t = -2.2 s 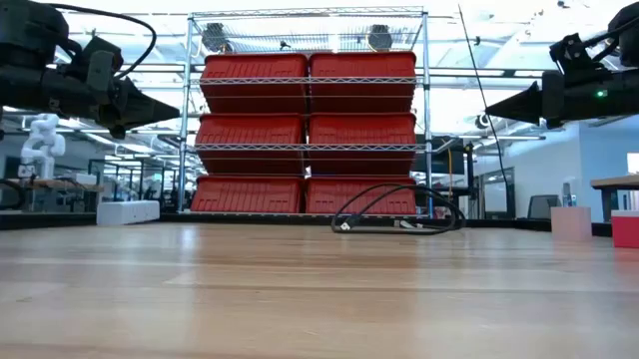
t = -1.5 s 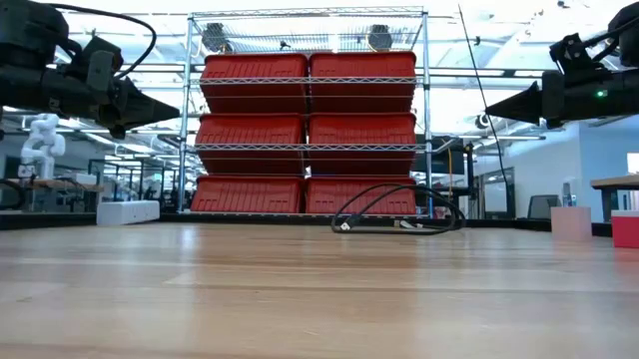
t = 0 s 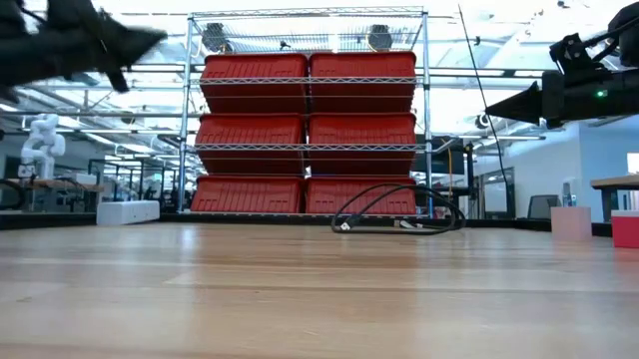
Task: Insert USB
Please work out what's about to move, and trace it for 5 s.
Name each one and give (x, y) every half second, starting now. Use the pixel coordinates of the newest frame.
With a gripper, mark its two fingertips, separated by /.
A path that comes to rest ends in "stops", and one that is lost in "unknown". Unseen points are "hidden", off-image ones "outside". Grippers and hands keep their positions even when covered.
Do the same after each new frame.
robot's left gripper: (171, 39)/(171, 38) (197, 68)/(199, 65) (178, 119)/(189, 120) (138, 142)/(150, 148) (130, 174)/(140, 183) (135, 195)/(135, 196) (144, 208)/(144, 208) (176, 214)/(176, 215) (179, 167)/(181, 169) (138, 158)/(147, 167) (133, 186)/(133, 187)

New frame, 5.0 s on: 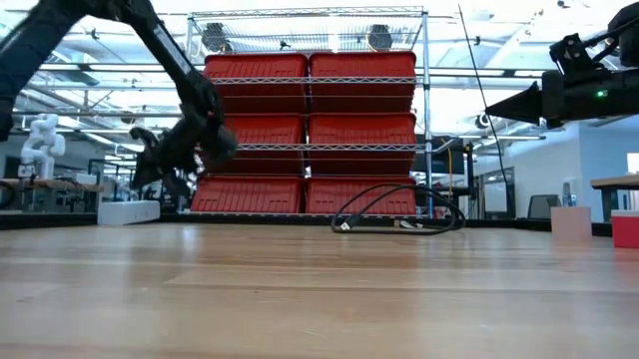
white power strip: (129, 212) (139, 212) (174, 215) (218, 217) (261, 219) (287, 220) (306, 220) (318, 220) (330, 220) (337, 220) (338, 220)
robot's left gripper: (133, 186)/(133, 187) (136, 204)/(137, 205) (171, 211)/(172, 212) (207, 218)/(207, 219) (250, 223)/(250, 224) (273, 225)/(273, 226) (289, 226)/(290, 227) (314, 224)/(314, 224) (322, 222)/(323, 222) stops
robot's right gripper: (484, 113)/(484, 113) (484, 113)/(484, 113) (484, 113)/(484, 113) (484, 113)/(484, 113) (484, 113)/(484, 113) (487, 68)/(487, 68) (477, 59)/(477, 59) (520, 112)/(520, 112) (590, 172)/(590, 172) (621, 194)/(621, 194) outside

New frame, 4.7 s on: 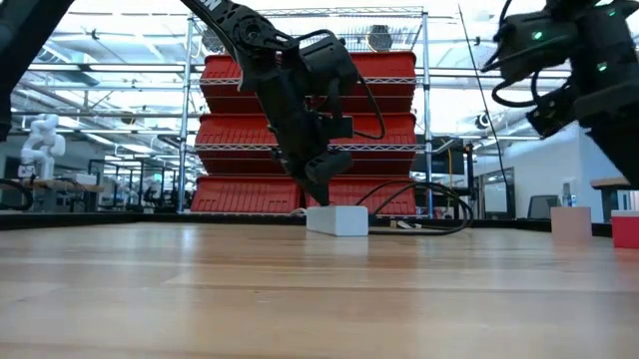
red and white USB charger: (629, 229) (611, 229) (534, 228) (513, 227) (505, 226) (466, 219) (439, 220) (412, 221) (397, 221) (397, 219) (396, 209)
robot's left gripper: (322, 221)/(323, 222) (323, 221)/(323, 221) (323, 221)/(324, 221) (332, 217)/(333, 217) (334, 216)/(335, 217) (335, 215)/(336, 216) (337, 199)/(337, 200) (325, 209)/(325, 209) (328, 209)/(329, 210) (328, 210)/(329, 211) (333, 208)/(334, 209)
robot's right gripper: outside outside (518, 170)/(518, 170) (516, 170)/(519, 174) (516, 234)/(537, 224) (497, 209)/(498, 209) (455, 167)/(458, 167) (411, 195)/(412, 194) (401, 202)/(398, 197) (391, 233)/(388, 227) (390, 212)/(389, 211)

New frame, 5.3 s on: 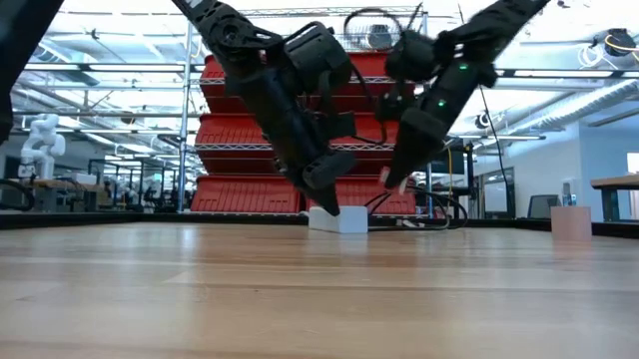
red and white USB charger: (393, 181) (358, 143) (360, 144) (384, 200) (390, 224) stops
robot's left gripper: (337, 210)/(337, 211) (321, 135)/(322, 135) (302, 98)/(302, 96) (299, 114)/(300, 111) (297, 122)/(298, 120) (296, 127)/(296, 124) (295, 127)/(296, 125) (293, 135)/(293, 132) stops
robot's right gripper: (385, 186)/(386, 187) (343, 143)/(349, 148) (346, 147)/(351, 151) (382, 198)/(392, 204) (382, 199)/(395, 209) (397, 210)/(397, 210) (415, 223)/(416, 223) (405, 212)/(405, 212) (393, 201)/(394, 201) (408, 211)/(409, 210) (403, 205)/(404, 204)

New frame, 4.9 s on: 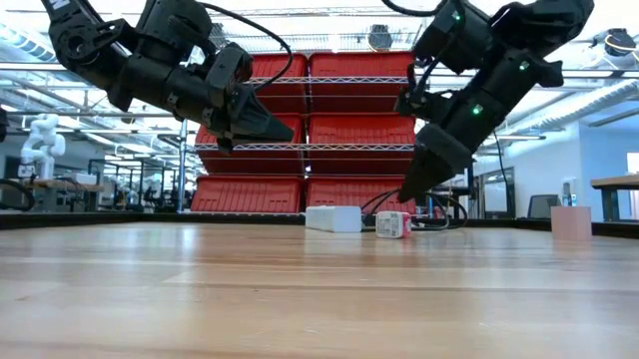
red and white USB charger: (393, 224) (373, 224) (353, 224) (344, 223) (344, 223) (351, 210) (362, 174) (352, 169) (349, 191) (346, 192) (321, 222)
robot's left gripper: (292, 136)/(293, 134) (292, 136)/(293, 134) (292, 136)/(293, 134) (292, 136)/(293, 134) (290, 141)/(291, 140) (289, 144)/(290, 142) (288, 146)/(288, 144) (275, 170)/(275, 169) (270, 177)/(271, 177) stops
robot's right gripper: (399, 200)/(400, 199) (398, 201)/(399, 201) (408, 232)/(409, 231) (360, 193)/(362, 193) (357, 210)/(355, 203) (345, 241)/(342, 237) (366, 176)/(364, 173) (364, 181)/(359, 177) (359, 198)/(352, 195) (369, 183)/(363, 183) (327, 246)/(324, 245)

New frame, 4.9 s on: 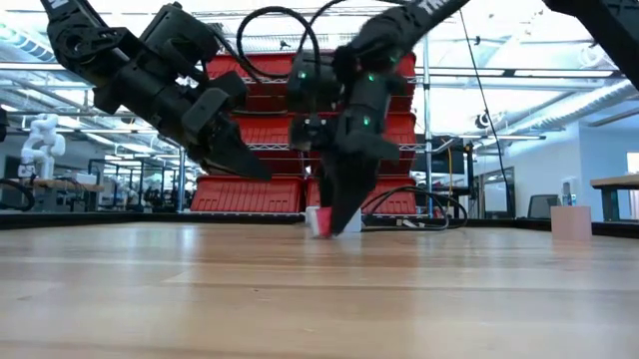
red and white USB charger: (326, 221) (301, 224) (296, 224) (296, 224) (296, 224) (296, 224) (295, 224) (295, 221) (298, 221) stops
robot's left gripper: (269, 178)/(269, 177) (276, 171)/(276, 166) (276, 159)/(274, 155) (286, 176)/(283, 173) (306, 201)/(302, 203) (305, 204)/(300, 206) (306, 204)/(302, 204) (308, 219)/(303, 221) (302, 231)/(298, 231) (318, 207)/(316, 207) (311, 204)/(306, 202)
robot's right gripper: (334, 234)/(329, 234) (300, 243)/(302, 241) (328, 190)/(325, 194) (401, 193)/(398, 199) (382, 170)/(381, 183) stops

